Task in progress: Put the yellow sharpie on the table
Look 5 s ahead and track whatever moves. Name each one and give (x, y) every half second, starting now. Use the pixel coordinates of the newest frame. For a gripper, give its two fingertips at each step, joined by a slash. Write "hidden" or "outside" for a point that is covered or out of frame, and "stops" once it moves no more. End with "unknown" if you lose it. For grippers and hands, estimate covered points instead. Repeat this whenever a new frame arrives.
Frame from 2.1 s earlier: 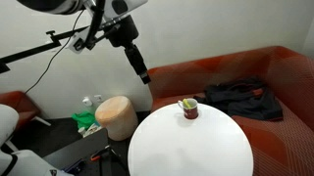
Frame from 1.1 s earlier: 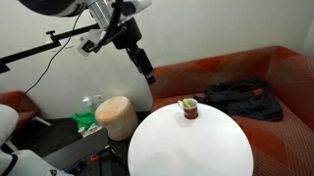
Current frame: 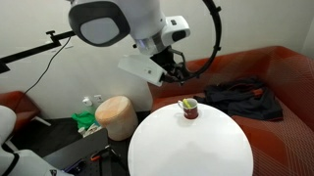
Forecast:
gripper: (182, 84)/(162, 77) (187, 83)/(166, 77) (177, 80)/(156, 75) (177, 80)/(157, 78) (183, 83)/(165, 83) (184, 85)/(166, 85) (183, 84)/(166, 86) (187, 83)/(171, 89) (194, 84)/(180, 91) (195, 90)/(182, 97) (193, 94)/(180, 101)

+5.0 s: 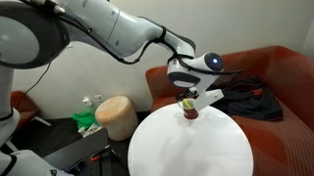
gripper: (193, 94)/(180, 101) (193, 94)/(180, 101) (193, 96)/(181, 104) (189, 96)/(179, 104) (188, 97)/(180, 103) (187, 99)/(182, 103) (188, 100)/(183, 105) (189, 101)/(184, 105) (189, 101)/(185, 104) stops

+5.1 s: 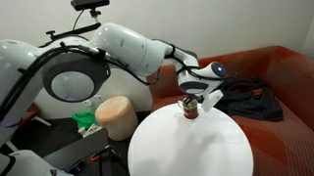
yellow sharpie: (189, 107) (190, 106) (188, 105) (183, 105) (173, 107) (164, 110) (166, 118) (170, 125) (173, 132) (175, 137) (176, 137)
gripper: (189, 101)/(187, 103) (188, 101)/(186, 102) (185, 98)/(183, 100) (180, 94)/(178, 96) (172, 91)/(169, 93) (160, 102)/(158, 104) (161, 112)/(159, 114) (166, 117)/(163, 120) (169, 125)/(167, 127) (172, 128)/(169, 130) (176, 126)/(168, 131)

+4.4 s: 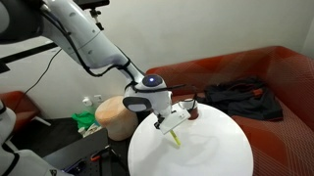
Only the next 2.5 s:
gripper: (171, 128)/(168, 130) (175, 126)/(169, 131) (179, 122)/(166, 131) (178, 119)/(165, 128) (175, 116)/(162, 125) (173, 115)/(159, 125)

